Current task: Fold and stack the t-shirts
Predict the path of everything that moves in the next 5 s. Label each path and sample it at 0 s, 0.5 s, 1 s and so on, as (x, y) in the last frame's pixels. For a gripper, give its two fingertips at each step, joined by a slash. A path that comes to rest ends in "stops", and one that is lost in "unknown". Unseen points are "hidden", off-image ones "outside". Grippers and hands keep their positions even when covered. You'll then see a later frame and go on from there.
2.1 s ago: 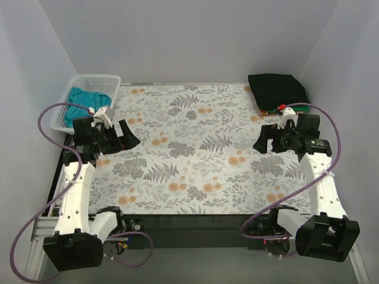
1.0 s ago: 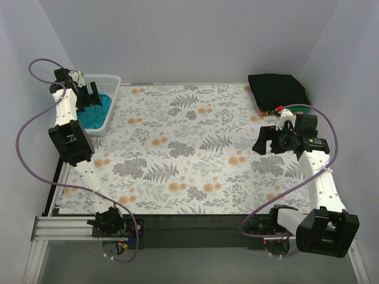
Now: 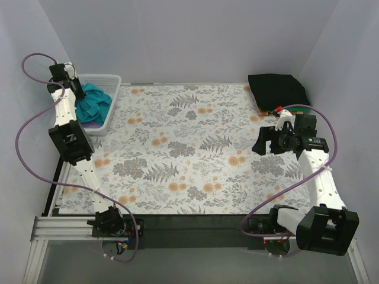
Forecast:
teal t-shirt: (91, 105) (94, 74) (135, 76) (184, 127) (199, 150) (199, 150) (199, 150) (199, 150) (199, 149) (198, 152) (197, 163)
robot's left gripper: (81, 97)/(83, 96) (61, 42)/(63, 42) (117, 15)/(119, 16) (130, 118)/(144, 117) (137, 151)/(149, 155) (133, 141)/(148, 143) (137, 125)/(151, 126) (148, 120)/(162, 121) (155, 122)/(159, 122) (153, 120)/(154, 120) (136, 176)/(142, 184)
robot's right gripper: (253, 149)/(269, 146) (252, 150)/(269, 147) (253, 150)/(269, 147) (258, 146)/(276, 140) (255, 161)/(266, 155) (258, 146)/(269, 141) (253, 134)/(264, 130) (250, 134)/(260, 131) (253, 135)/(253, 135) (261, 120)/(261, 120) (264, 180)/(271, 171)

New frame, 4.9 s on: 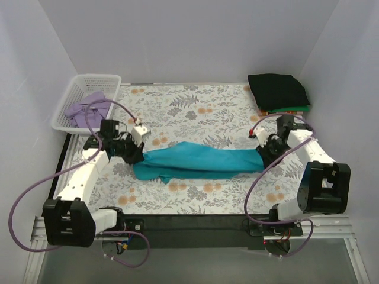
robot's left gripper: (142, 160)/(144, 162) (139, 156)/(146, 163) (141, 155)/(149, 159) (141, 155)/(150, 159) (141, 154)/(150, 158) (141, 154)/(150, 158) (142, 154)/(150, 158) (142, 154)/(150, 158) (142, 154)/(151, 157) (147, 147)/(155, 149) (156, 149)/(158, 149)
robot's right gripper: (265, 167)/(267, 165) (261, 156)/(267, 151) (257, 154)/(262, 152) (259, 156)/(260, 156) (260, 176)/(260, 176) (260, 177)/(262, 172) (258, 186)/(260, 181) (256, 188)/(258, 184) (257, 186)/(257, 186) (258, 182)/(258, 182) (259, 178)/(259, 178)

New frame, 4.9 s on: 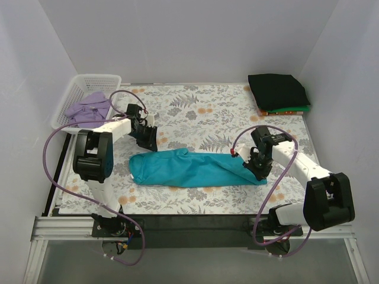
teal t-shirt: (196, 169) (196, 169) (197, 169) (198, 167) (198, 168) (198, 169) (198, 169) (198, 169) (198, 169) (196, 165) (195, 140)
robot's left gripper: (155, 150)/(158, 150) (155, 140)/(163, 141) (151, 154)/(159, 155) (162, 148)/(163, 148) (154, 161)/(156, 166) (147, 164)/(152, 170) (157, 153)/(161, 156) (162, 156)/(166, 158) (164, 158)/(166, 159) (161, 146)/(162, 146) (132, 97)/(133, 97)
robot's right gripper: (258, 179)/(258, 179) (261, 173)/(261, 173) (260, 173)/(260, 173) (260, 174)/(260, 174) (262, 171)/(262, 171) (261, 173)/(261, 173) (261, 174)/(261, 174) (261, 174)/(261, 174) (261, 175)/(261, 175) (261, 169)/(261, 169) (270, 124)/(270, 124)

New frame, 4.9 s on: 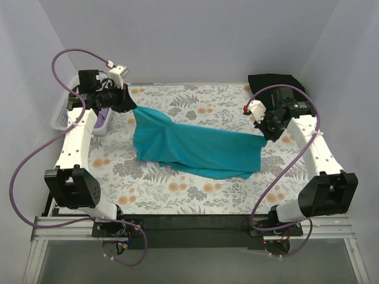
teal t-shirt: (194, 146) (196, 114) (196, 107) (199, 151) (202, 191) (200, 174) (200, 157) (201, 159) (203, 165) stops
robot's left gripper: (137, 106)/(138, 106) (124, 71)/(125, 71) (61, 58)/(64, 60) (84, 66)/(86, 67) (132, 138)/(133, 139) (135, 112)/(136, 113) (145, 110)/(146, 110) (143, 119)/(144, 119) (147, 143)/(148, 144) (152, 160)/(153, 161) (151, 158)/(152, 159)
robot's right gripper: (267, 138)/(267, 138) (282, 83)/(282, 83) (362, 57)/(362, 57) (311, 64)/(311, 64) (247, 129)/(247, 129) (246, 106)/(246, 106) (248, 103)/(248, 103) (253, 105)/(253, 105) (256, 116)/(256, 116) (256, 123)/(256, 123) (258, 127)/(258, 127)

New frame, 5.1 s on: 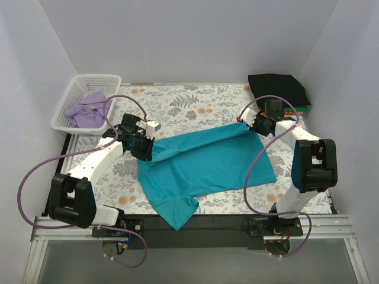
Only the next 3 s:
teal t-shirt: (204, 168) (203, 168) (203, 168) (196, 155) (194, 150) stops
robot's left gripper: (151, 159)/(152, 159) (148, 151)/(156, 154) (145, 152)/(151, 152) (139, 130)/(144, 130) (142, 124)/(149, 125) (163, 134)/(171, 134) (168, 138)/(177, 140)
robot's right gripper: (258, 129)/(258, 129) (255, 124)/(257, 118) (245, 135)/(247, 132) (243, 125)/(246, 121) (242, 122)/(246, 117) (246, 137)/(250, 133) (248, 138)/(252, 134)

